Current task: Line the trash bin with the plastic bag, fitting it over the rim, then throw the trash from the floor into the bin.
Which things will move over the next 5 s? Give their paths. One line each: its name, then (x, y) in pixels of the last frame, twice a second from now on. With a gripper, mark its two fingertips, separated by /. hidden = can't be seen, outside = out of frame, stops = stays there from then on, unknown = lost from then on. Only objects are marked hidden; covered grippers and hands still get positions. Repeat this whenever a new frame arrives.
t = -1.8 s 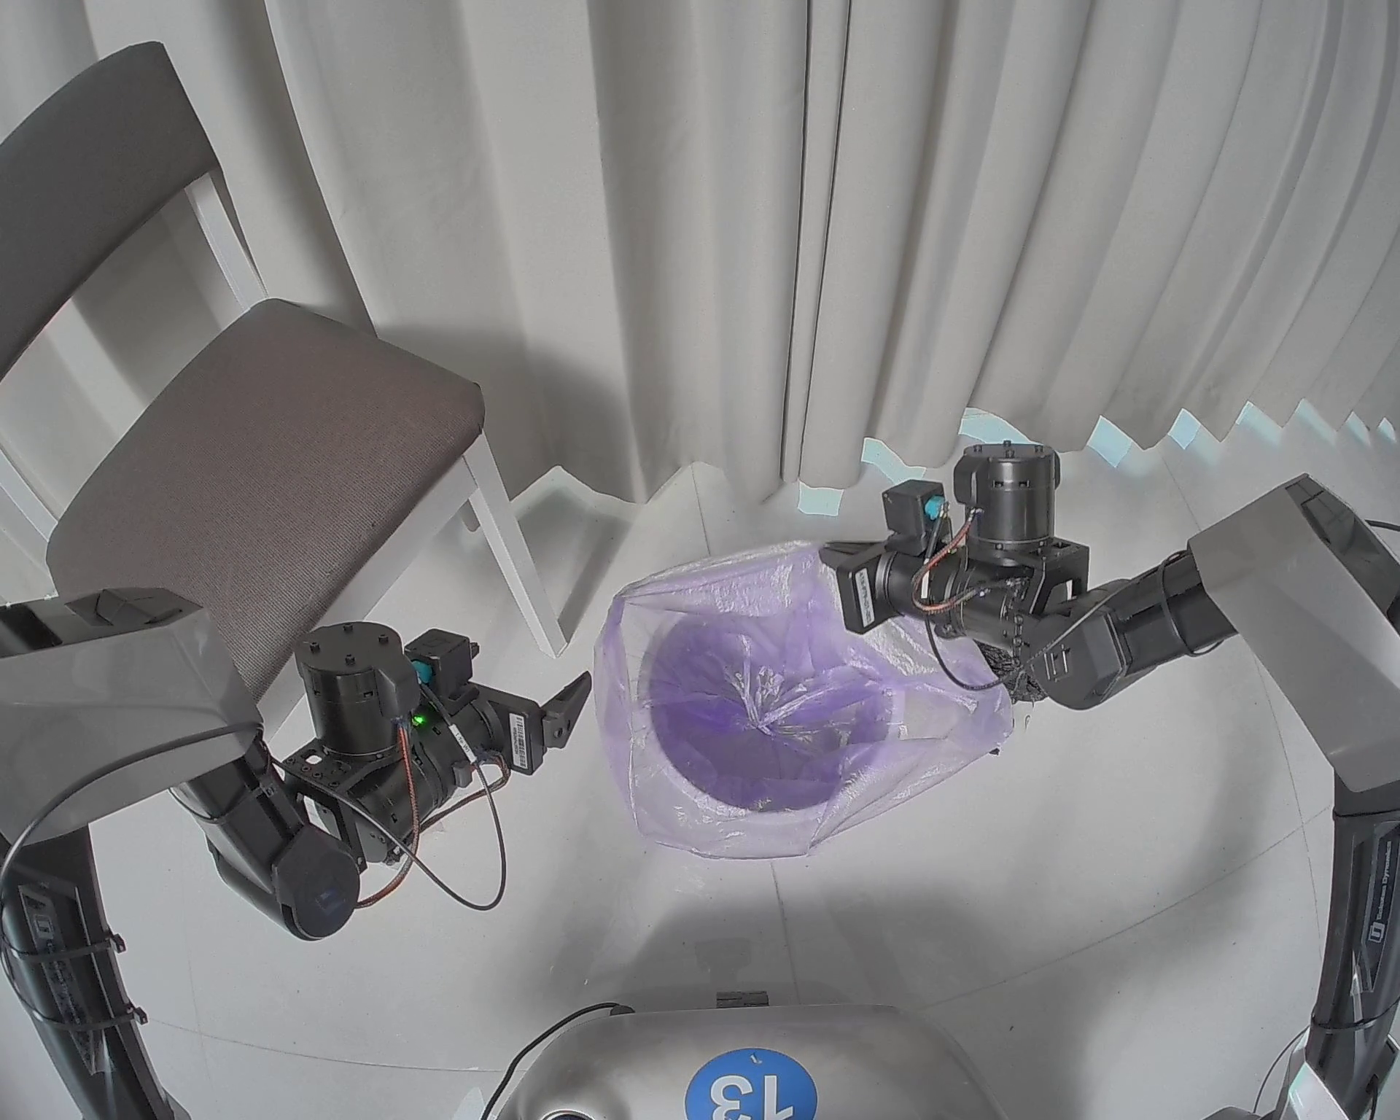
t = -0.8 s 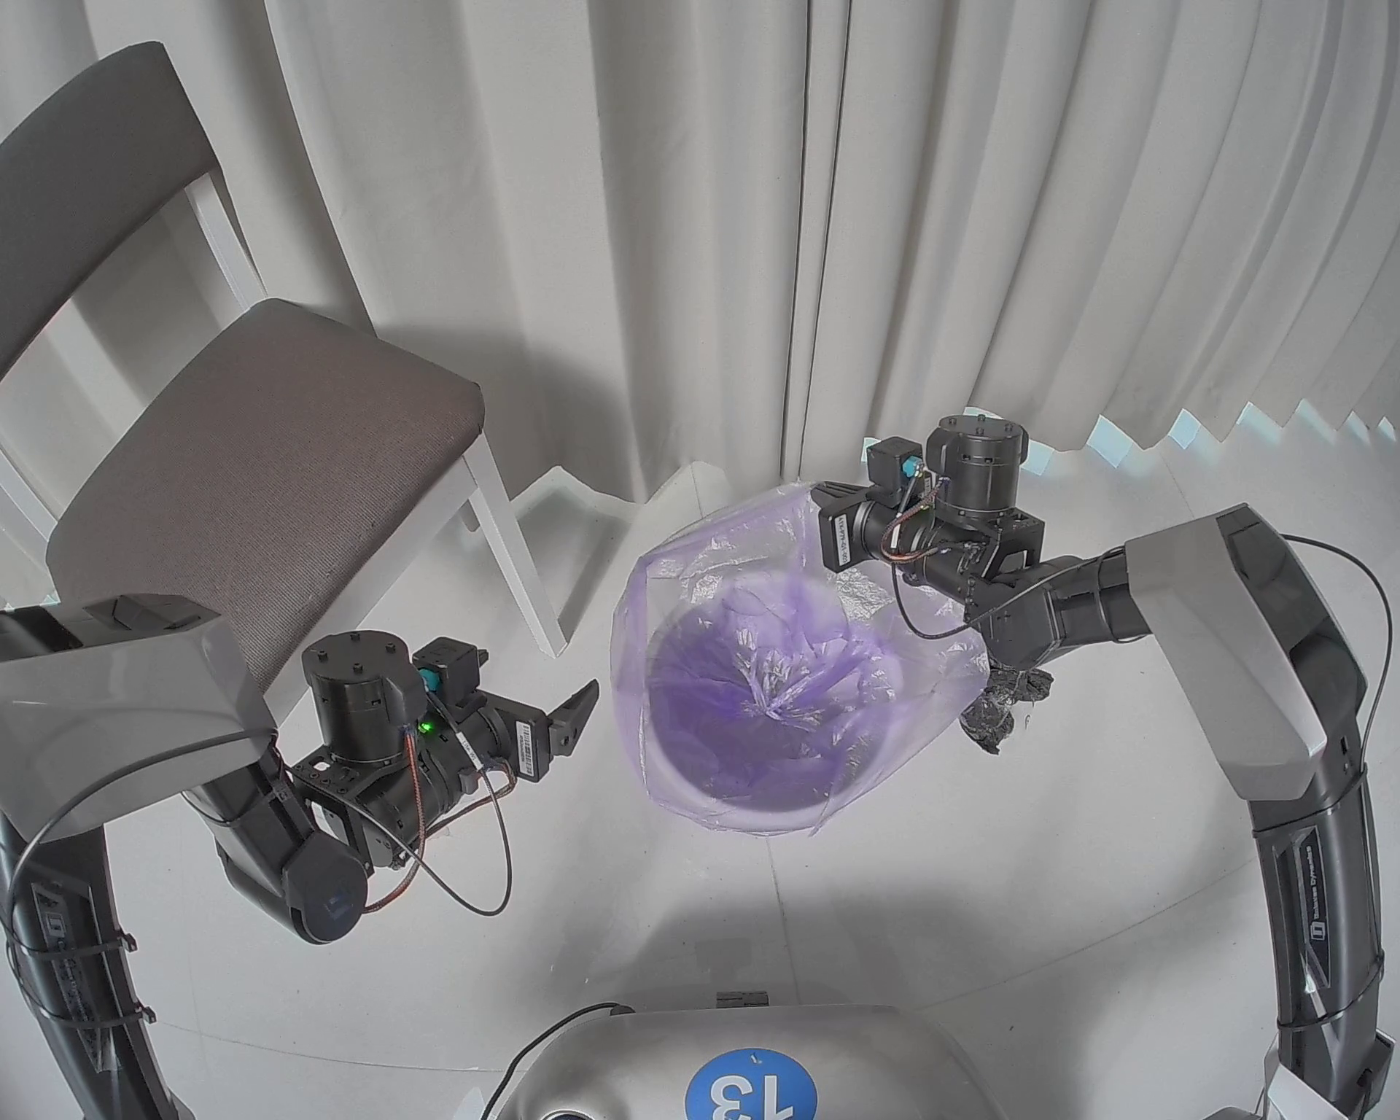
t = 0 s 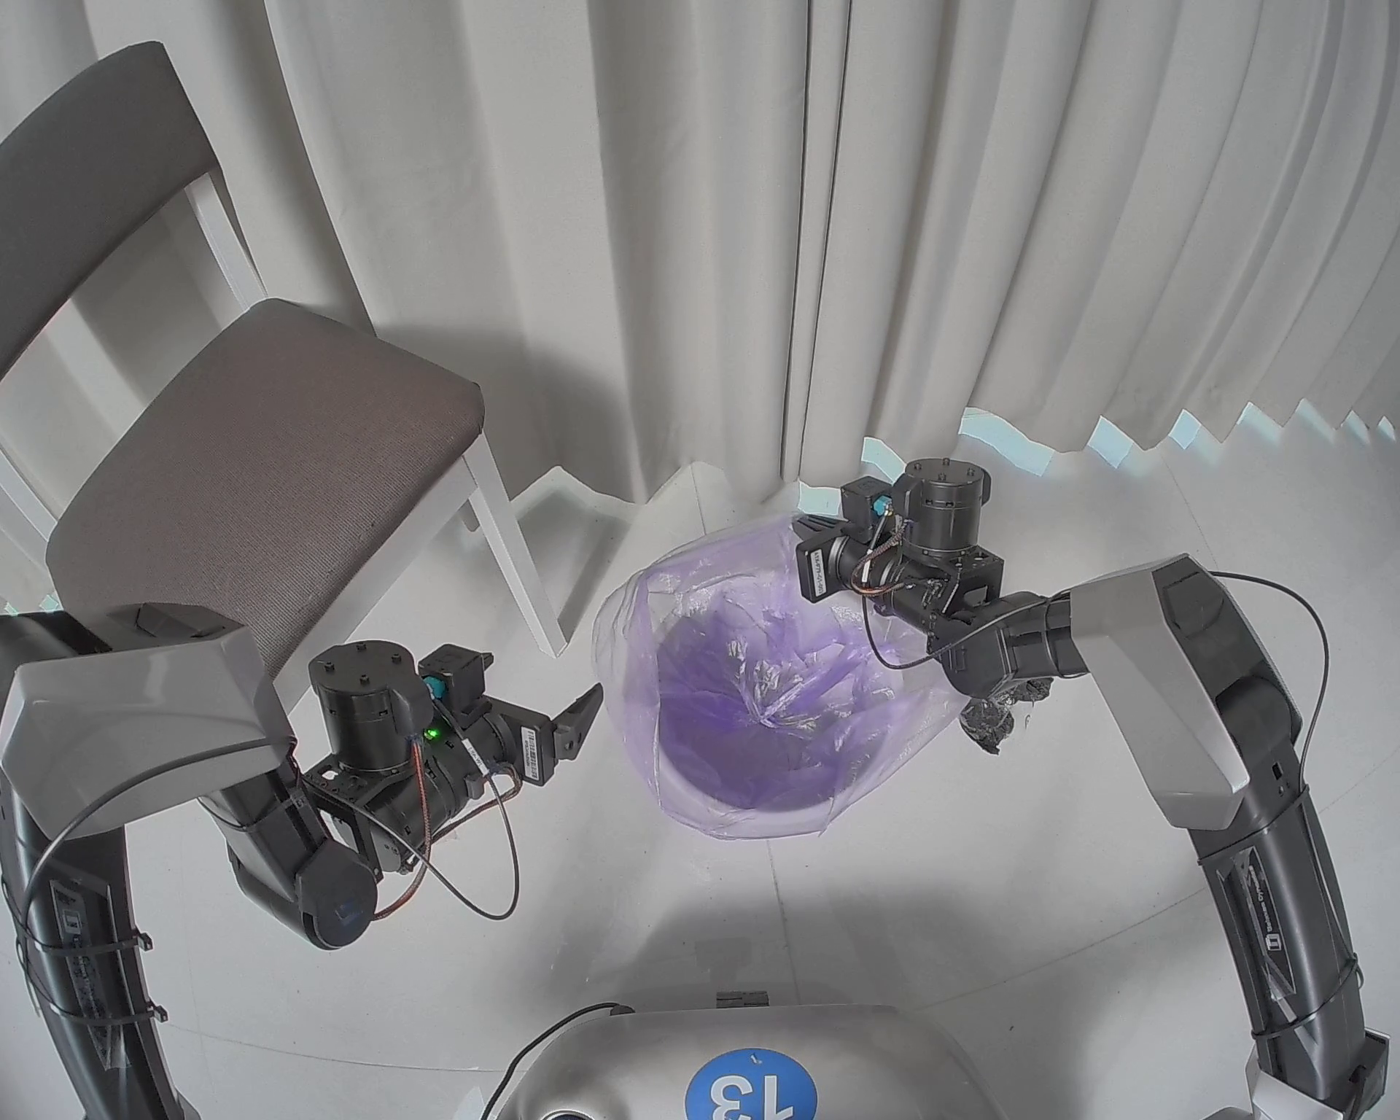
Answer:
purple plastic bag: (770, 678) (769, 680) (777, 680) (777, 680) (775, 681) (773, 682) (771, 690) (766, 711) stops
robot's left gripper: (496, 663)/(599, 697) (504, 658)/(608, 692) (535, 654)/(643, 684) (579, 615)/(684, 636) (593, 563)/(695, 580) (581, 569)/(678, 587) (574, 578)/(667, 596) (561, 601)/(654, 619) (542, 596)/(638, 614) (549, 640)/(650, 663) (544, 680)/(651, 711)
robot's right gripper: (794, 521)/(798, 520) (757, 534)/(841, 501) (830, 537)/(920, 506) (911, 585)/(1004, 563) (916, 575)/(1005, 570) (885, 593)/(969, 585) (892, 587)/(973, 582) (888, 619)/(967, 613) (902, 610)/(982, 606) (927, 655)/(1009, 646) (919, 687)/(1001, 674)

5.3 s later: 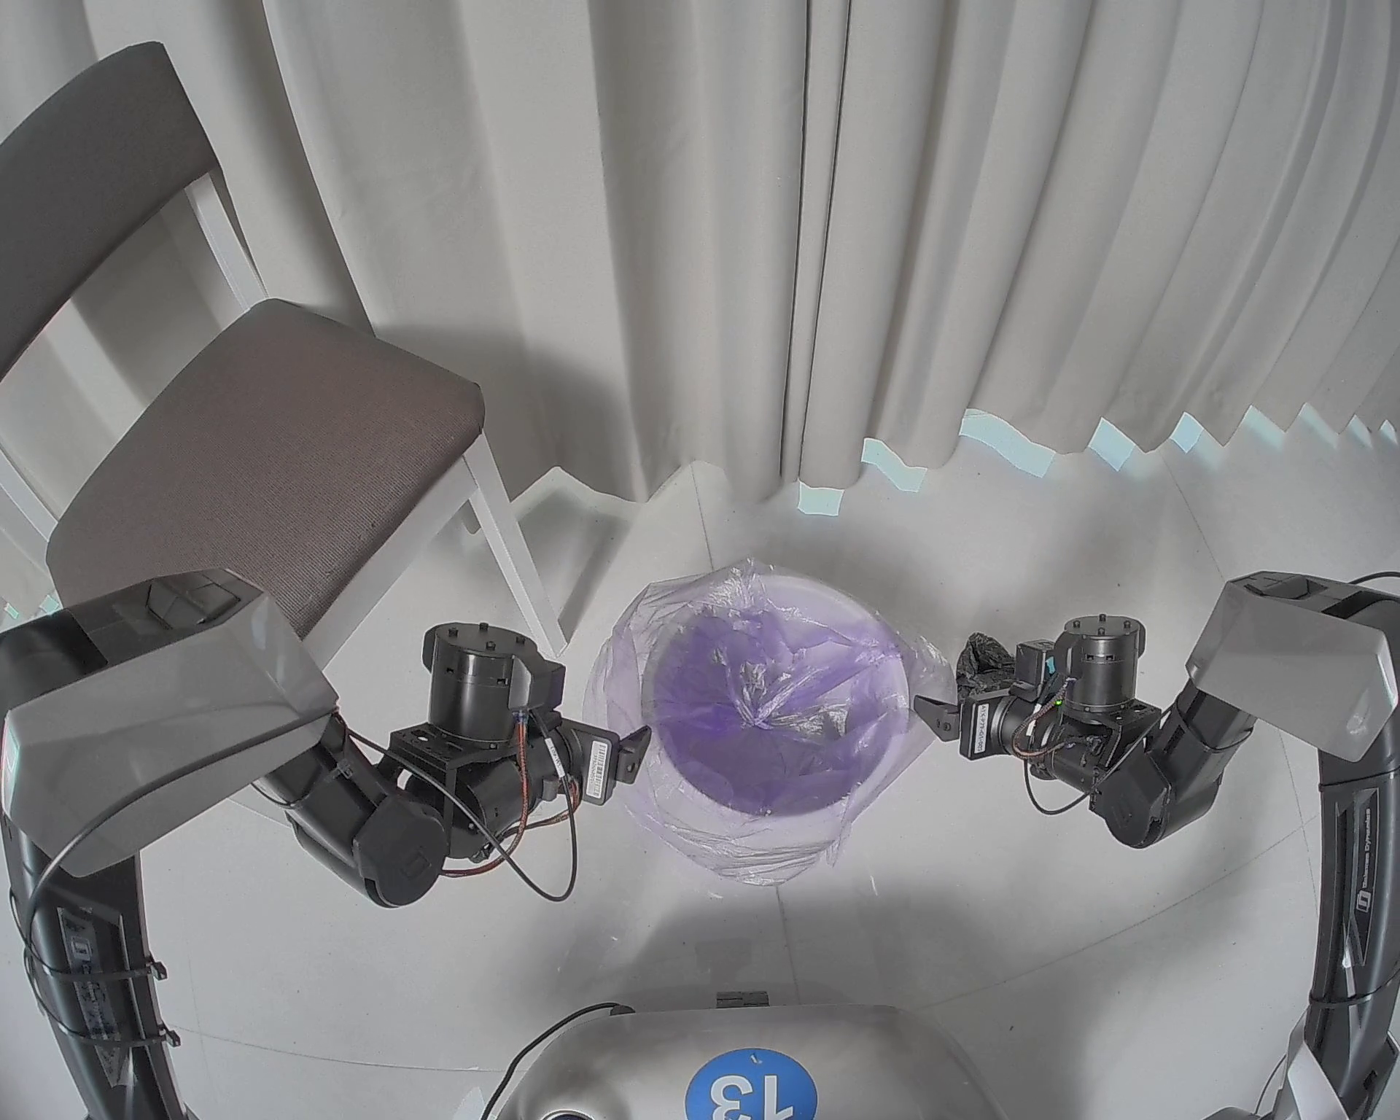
robot's left gripper: (538, 708)/(643, 742) (532, 725)/(634, 756) (539, 751)/(637, 780) (548, 741)/(639, 764) (543, 736)/(635, 759) (554, 725)/(643, 748) (555, 729)/(645, 744) (524, 738)/(619, 751) (516, 694)/(610, 702) (545, 689)/(635, 696) (541, 703)/(628, 704)
robot's right gripper: (918, 699)/(999, 687) (920, 699)/(1001, 687) (923, 697)/(1002, 686) (914, 691)/(992, 681) (890, 719)/(966, 706) (879, 718)/(954, 705) (892, 725)/(967, 711) (934, 729)/(1012, 715) (977, 700)/(1058, 687) (1024, 682)/(1104, 672) (1047, 681)/(1127, 673)

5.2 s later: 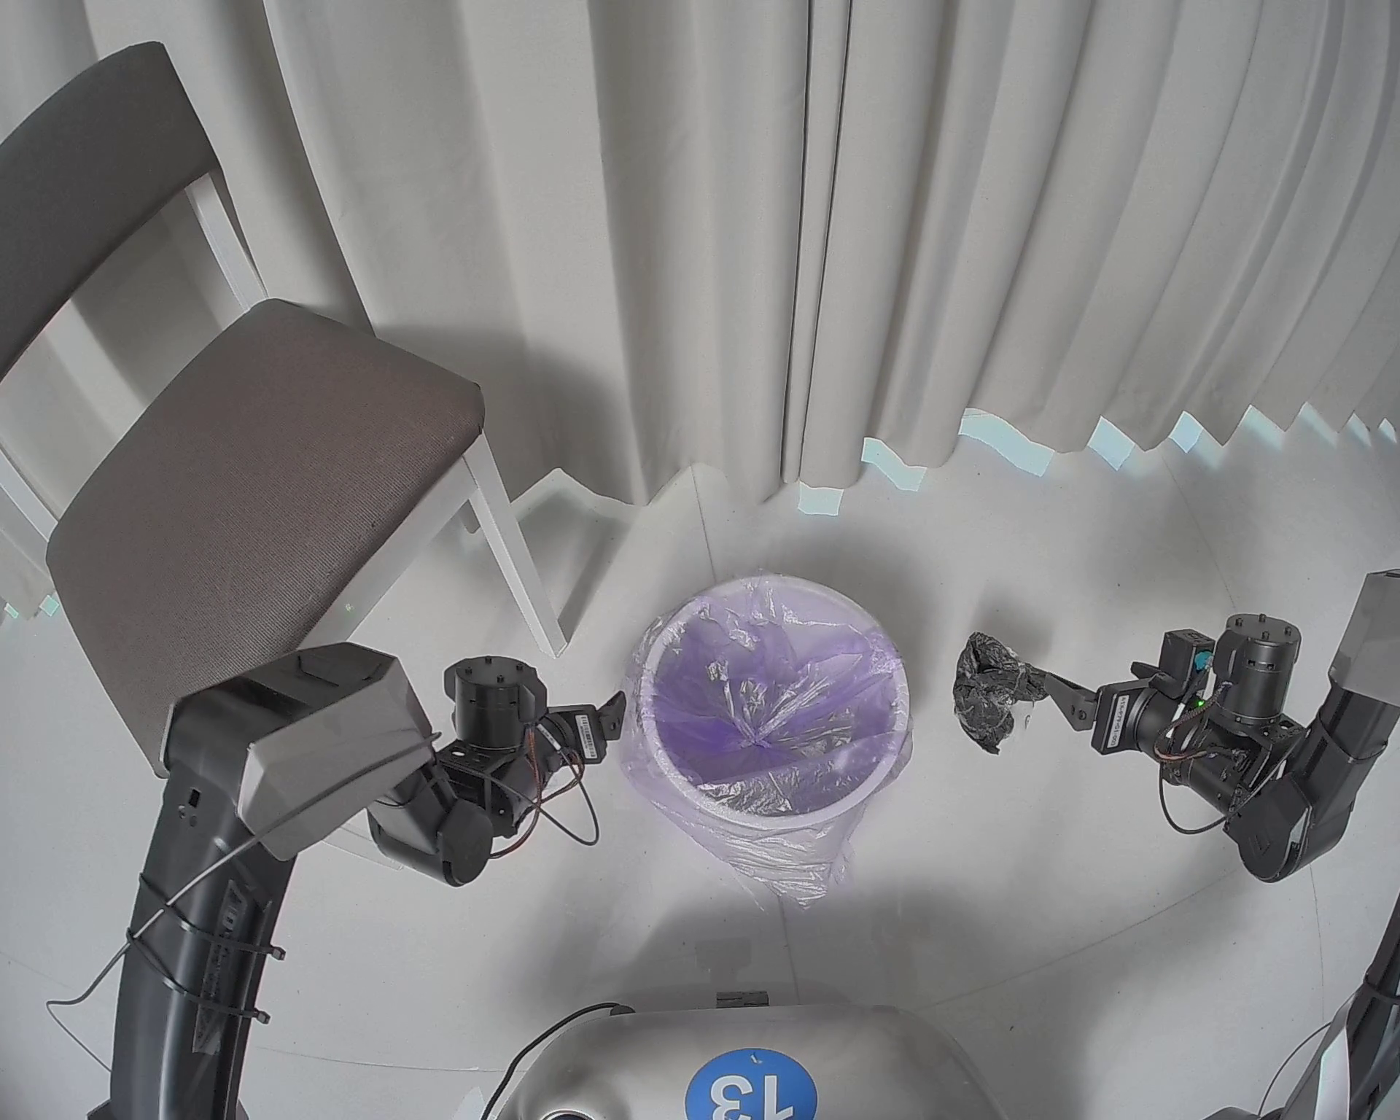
robot's left gripper: (531, 704)/(619, 700) (513, 708)/(592, 743) (566, 775)/(647, 819) (593, 769)/(679, 806) (589, 757)/(671, 798) (578, 729)/(659, 768) (514, 772)/(600, 816) (478, 749)/(567, 786) (473, 737)/(562, 774) (478, 745)/(567, 783) (481, 751)/(569, 789)
robot's right gripper: (1052, 675)/(1134, 668) (1072, 695)/(1158, 687) (1078, 687)/(1165, 678) (1068, 656)/(1159, 642) (1039, 624)/(1132, 605) (946, 593)/(1048, 564) (860, 687)/(954, 606) (790, 804)/(849, 696) (786, 790)/(835, 693) (784, 797)/(830, 707) (801, 765)/(803, 759)

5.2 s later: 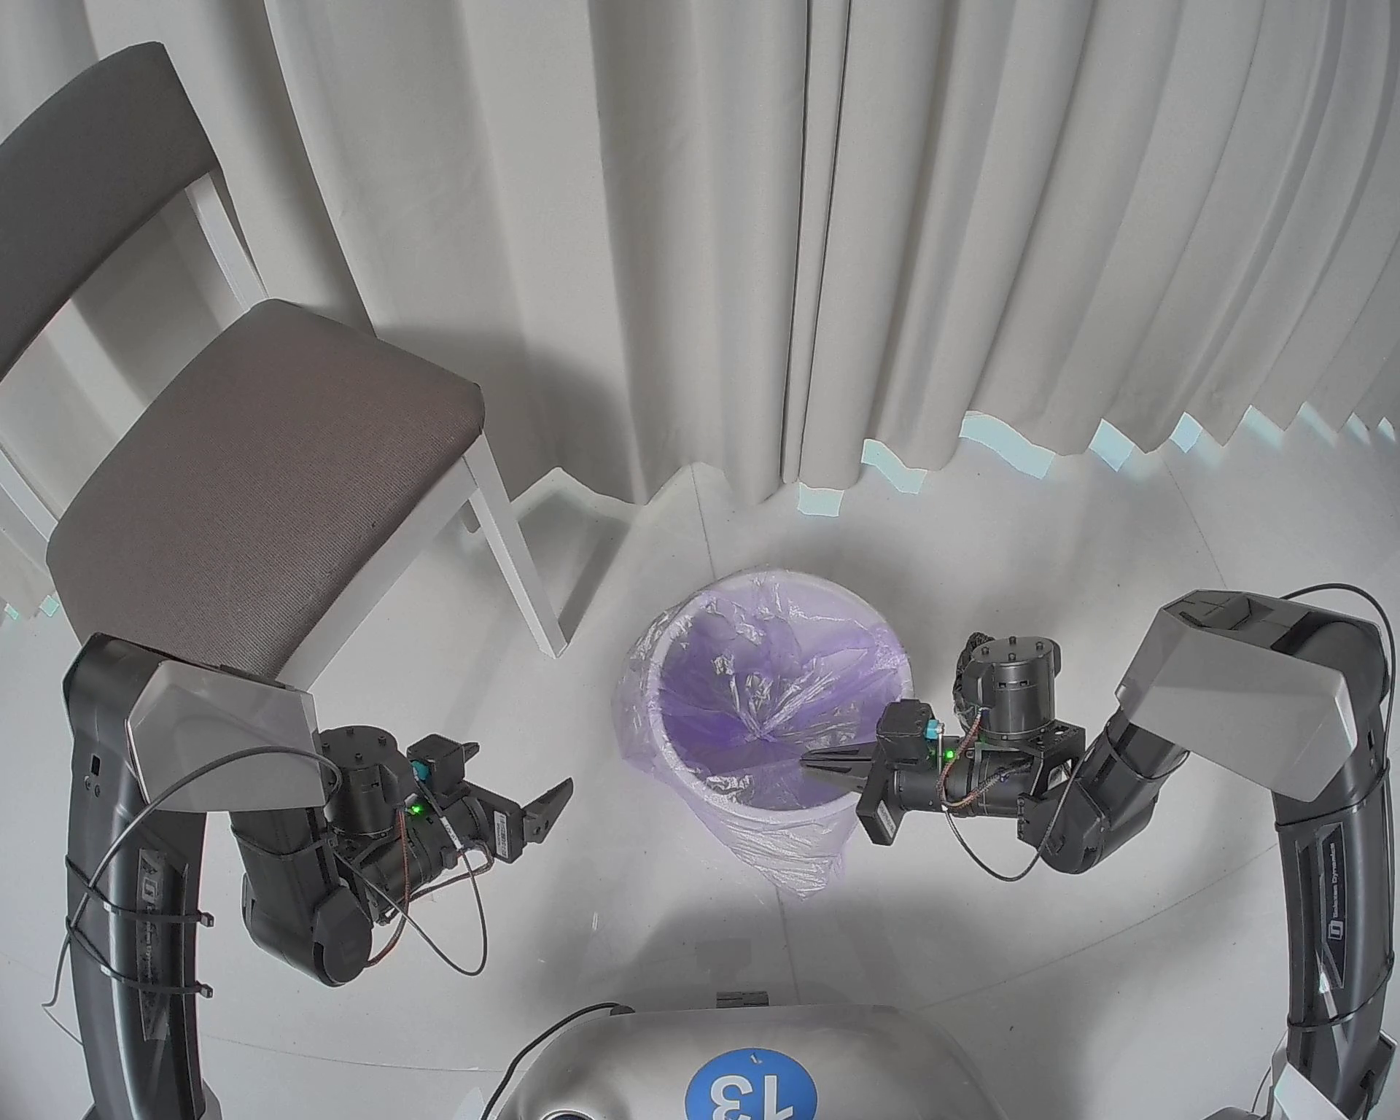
purple plastic bag: (770, 720) (770, 720) (770, 720) (770, 720) (769, 720) (766, 720) (762, 716) (761, 707) (764, 694) stops
robot's left gripper: (482, 752)/(570, 790) (483, 751)/(572, 789) (488, 756)/(576, 794) (489, 760)/(578, 799) (491, 763)/(579, 801) (493, 765)/(581, 805) (499, 768)/(588, 809) (500, 767)/(588, 807) (499, 770)/(588, 810) (503, 779)/(592, 821) (508, 777)/(598, 821)
robot's right gripper: (800, 765)/(802, 761) (787, 809)/(789, 804) (776, 813)/(819, 722) (773, 812)/(817, 723) (797, 774)/(799, 770) (795, 811)/(797, 807) (787, 837)/(789, 832) (785, 830)/(787, 825) (776, 890)/(812, 796) (805, 887)/(847, 783) (895, 831)/(959, 738)

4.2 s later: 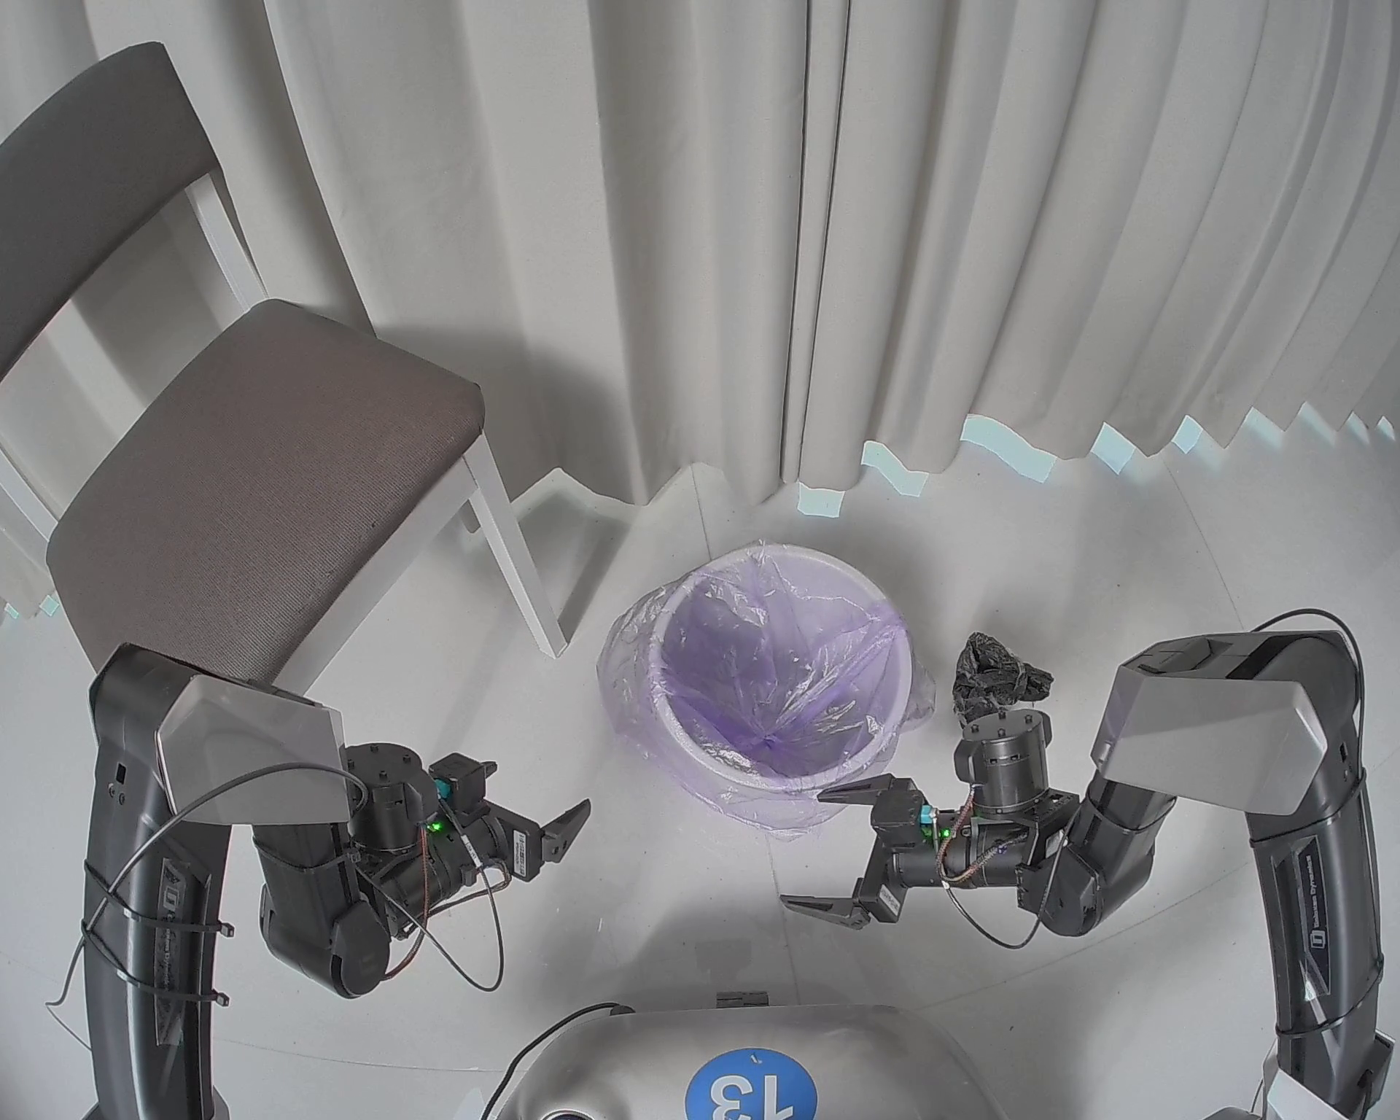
robot's right gripper: (785, 899)/(822, 802) (837, 862)/(886, 757) (925, 779)/(1006, 710) (977, 623)/(1069, 609) (999, 584)/(1086, 591) (996, 597)/(1077, 605) (991, 631)/(1068, 644) (983, 662)/(1061, 669) (983, 650)/(1058, 668) (961, 632)/(1035, 650) (971, 655)/(1046, 655)

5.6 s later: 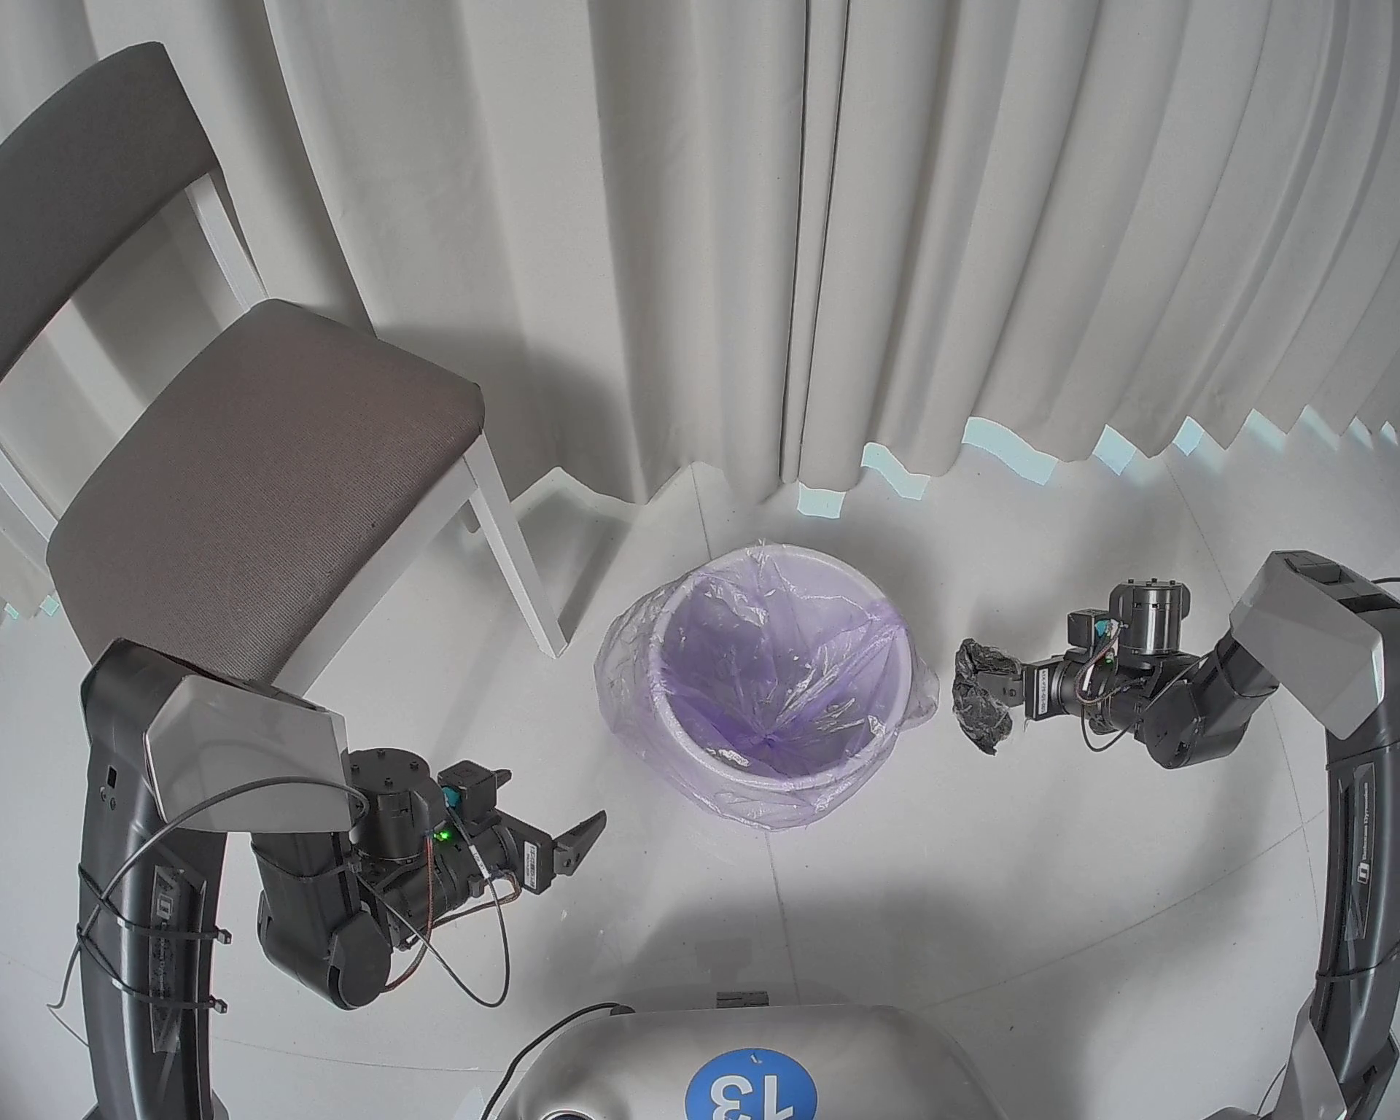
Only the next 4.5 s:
crumpled black bag of trash: (997, 693) (997, 693) (996, 693) (997, 701) (1000, 713) (1066, 662) (1177, 539) (1183, 417) (1109, 306) (917, 302)
robot's left gripper: (514, 781)/(604, 824) (516, 785)/(604, 829) (517, 784)/(606, 828) (517, 781)/(606, 825) (515, 787)/(604, 830) (504, 765)/(596, 810) (463, 693)/(567, 744) (427, 631)/(540, 686) (380, 570)/(500, 632) (283, 503)/(410, 570)
robot's right gripper: (980, 677)/(1049, 661) (963, 694)/(1029, 674) (953, 702)/(1018, 684) (954, 710)/(1017, 694) (990, 720)/(995, 719) (1065, 673)/(1071, 672) (1197, 536)/(1203, 535) (1211, 389)/(1217, 388) (1075, 296)/(1084, 294) (878, 313)/(888, 311)

